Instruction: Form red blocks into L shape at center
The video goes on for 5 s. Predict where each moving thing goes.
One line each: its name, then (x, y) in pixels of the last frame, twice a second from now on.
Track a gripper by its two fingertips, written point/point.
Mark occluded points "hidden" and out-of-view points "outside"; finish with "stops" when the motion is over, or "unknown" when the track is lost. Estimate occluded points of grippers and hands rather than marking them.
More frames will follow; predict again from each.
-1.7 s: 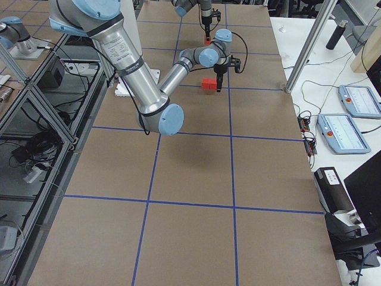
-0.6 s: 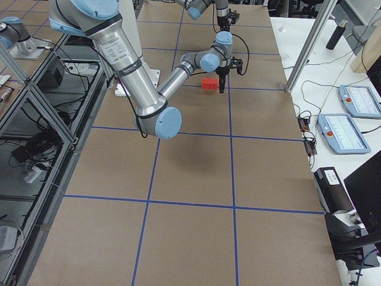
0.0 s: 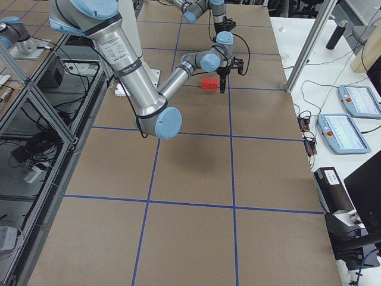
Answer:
robot's left gripper: (225, 45)/(220, 49) (222, 53)/(216, 57) (220, 57)/(214, 60) (216, 60)/(210, 63) (217, 62)/(210, 65) (218, 64)/(211, 67) (219, 69)/(212, 70) (221, 72)/(214, 73) stops
robot's right gripper: (222, 82)/(222, 93) (225, 85)/(225, 97) (227, 92)/(228, 103) (228, 92)/(229, 103) (229, 92)/(229, 103) (230, 91)/(230, 103) (231, 93)/(232, 105) stops

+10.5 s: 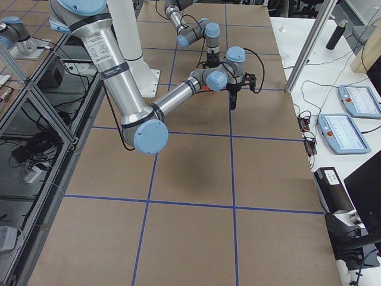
robot's left gripper: (218, 76)/(210, 76) (215, 78)/(207, 78) (215, 79)/(205, 79) (217, 77)/(206, 77) (221, 60)/(210, 61) (237, 28)/(225, 33) (239, 13)/(230, 20) (232, 2)/(226, 9) outside/(222, 3) outside/(220, 0) outside
robot's right gripper: (232, 96)/(233, 109) (232, 96)/(233, 109) (232, 96)/(233, 109) (232, 96)/(233, 108) (233, 95)/(233, 108) (233, 99)/(233, 111) (234, 107)/(234, 120) (235, 133)/(236, 149) (224, 159)/(226, 179) (214, 170)/(214, 190) (213, 171)/(211, 192)

